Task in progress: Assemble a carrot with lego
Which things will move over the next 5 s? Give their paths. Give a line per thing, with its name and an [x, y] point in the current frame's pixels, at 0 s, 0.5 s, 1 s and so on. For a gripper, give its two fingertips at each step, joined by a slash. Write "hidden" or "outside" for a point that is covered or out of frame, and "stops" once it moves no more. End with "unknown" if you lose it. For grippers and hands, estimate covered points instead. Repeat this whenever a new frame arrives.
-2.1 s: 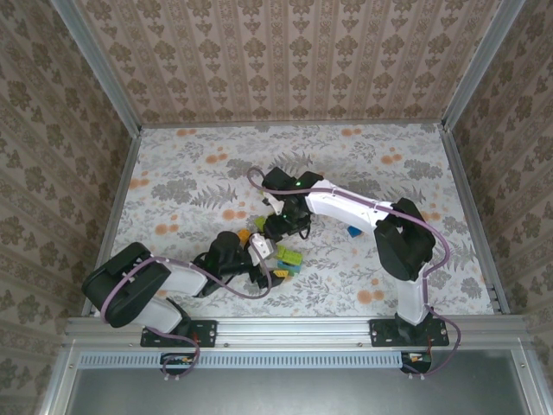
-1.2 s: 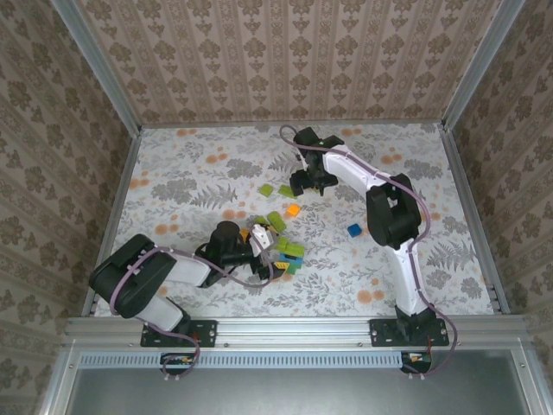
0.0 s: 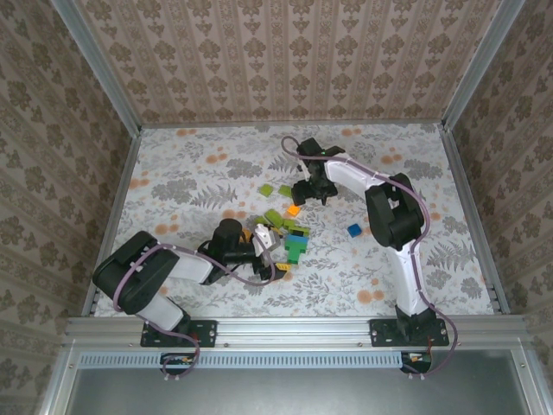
robot's left gripper: [282, 238]/[290, 265] [264, 231]/[278, 256] [245, 227]/[267, 247] [245, 229]/[266, 248] [245, 229]/[266, 248] [245, 230]/[267, 249] [246, 230]/[267, 249] [245, 228]/[267, 247] stops
robot's right gripper: [300, 202]/[322, 197] [295, 220]/[319, 216] [288, 237]/[313, 236] [281, 234]/[306, 236] [287, 236]/[312, 239] [286, 238]/[308, 241] [289, 238]/[308, 239] [287, 234]/[307, 230] [291, 249]/[310, 242] [288, 255]/[308, 249] [285, 256]/[304, 251]

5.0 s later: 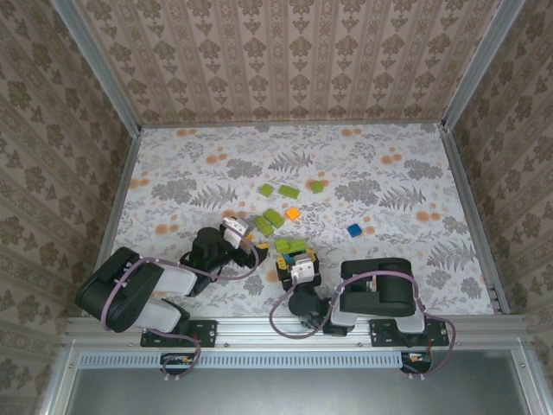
robot's right gripper: [285, 256]/[304, 251] [283, 261]/[306, 256] [283, 270]/[308, 263] [295, 282]/[323, 271] [313, 260]/[346, 250] [328, 220]/[367, 216] [316, 176]/[359, 174] [334, 175]/[373, 174] [294, 175]/[323, 165] [305, 184]/[330, 179] [306, 183]/[329, 179]

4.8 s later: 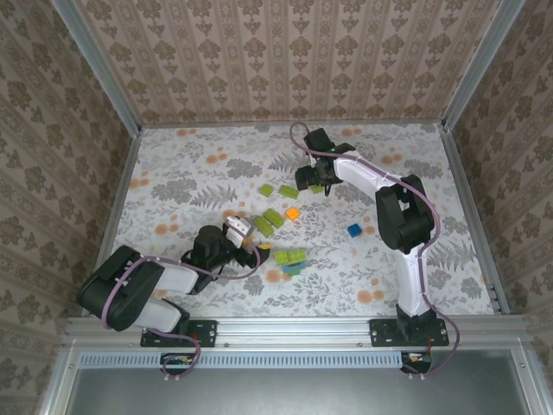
small lime lego brick: [316, 187] [316, 187] [317, 187] [319, 188] [320, 195] [319, 201] [319, 206] [320, 212] [320, 213] [321, 223] hidden
orange lego brick: [246, 239] [246, 239] [246, 239] [246, 239] [257, 249] [264, 254] [269, 257] hidden hidden hidden hidden
robot's left gripper: [248, 226]/[269, 244] [249, 226]/[269, 244] [249, 225]/[270, 244] [250, 225]/[270, 244] [260, 233]/[277, 255] [273, 249]/[285, 277] [283, 266]/[294, 296] [282, 251]/[303, 276] [283, 251]/[305, 275] [268, 250]/[290, 275] [248, 253]/[271, 276]
robot's right gripper: [304, 183]/[328, 179] [308, 185]/[327, 181] [309, 186]/[325, 183] [312, 186]/[325, 184] [314, 191]/[324, 190] [312, 197]/[322, 195] [313, 205]/[322, 203] [314, 208]/[324, 206] [313, 207]/[323, 205] [316, 223]/[325, 221] [316, 237]/[326, 235]

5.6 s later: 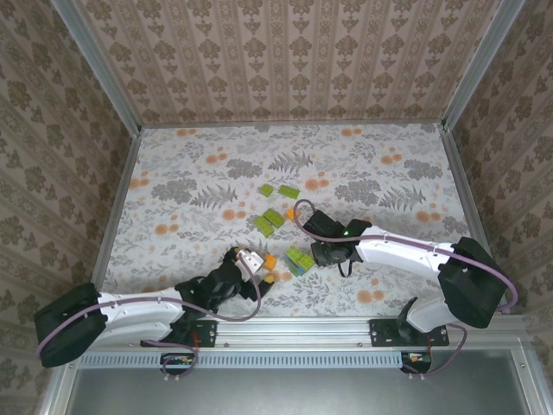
robot's left gripper: [247, 253]/[269, 275] [247, 252]/[270, 274] [248, 253]/[270, 275] [249, 253]/[271, 275] [263, 264]/[280, 291] [271, 259]/[288, 288] [284, 262]/[298, 291] [288, 255]/[303, 284] [291, 255]/[302, 275] [291, 255]/[302, 276] [296, 259]/[303, 272]
robot's right gripper: [321, 255]/[331, 251] [317, 263]/[326, 259] [315, 274]/[324, 271] [314, 280]/[324, 276] [331, 264]/[342, 261] [338, 262]/[349, 259] stops

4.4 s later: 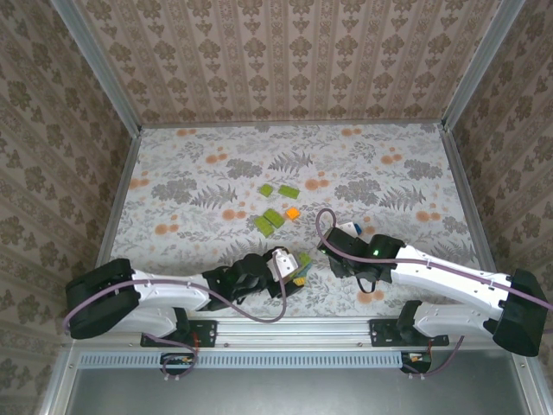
lime, blue and green lego stack: [298, 266] [298, 264] [295, 268] [295, 266] [301, 266] [302, 265] [303, 265] [307, 265] [315, 264] stops
robot's left gripper: [291, 255]/[303, 277] [294, 256]/[302, 272] [294, 262]/[299, 275] [290, 263]/[293, 273] [298, 262]/[301, 272] [298, 262]/[301, 272] [297, 263]/[300, 273] [300, 261]/[303, 271] [310, 258]/[312, 268] [315, 263]/[318, 273] [314, 264]/[316, 274]
robot's right gripper: [338, 260]/[348, 257] [338, 260]/[348, 258] [334, 260]/[343, 257] [327, 252]/[336, 250] [324, 260]/[333, 258] [320, 258]/[329, 257] [322, 264]/[331, 262] [325, 267]/[334, 265] [333, 268]/[342, 267] stops

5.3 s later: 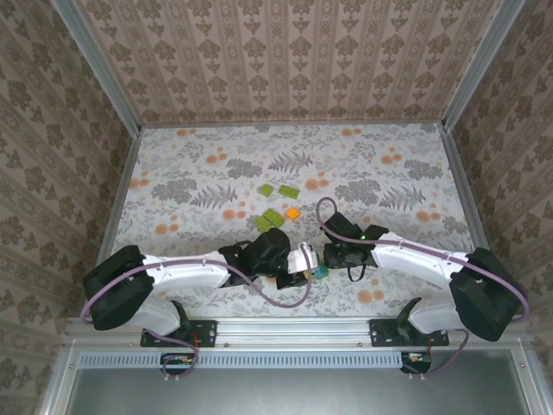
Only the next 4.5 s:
robot's left gripper: [309, 265]/[311, 275] [302, 257]/[304, 267] [313, 252]/[315, 262] [317, 255]/[319, 266] [323, 253]/[325, 263] [323, 255]/[326, 265] [322, 257]/[325, 267] [322, 258]/[325, 268] [320, 257]/[324, 267] [317, 260]/[321, 269]
robot's right gripper: [330, 259]/[339, 258] [335, 250]/[344, 249] [343, 245]/[352, 245] [353, 244]/[362, 244] stops

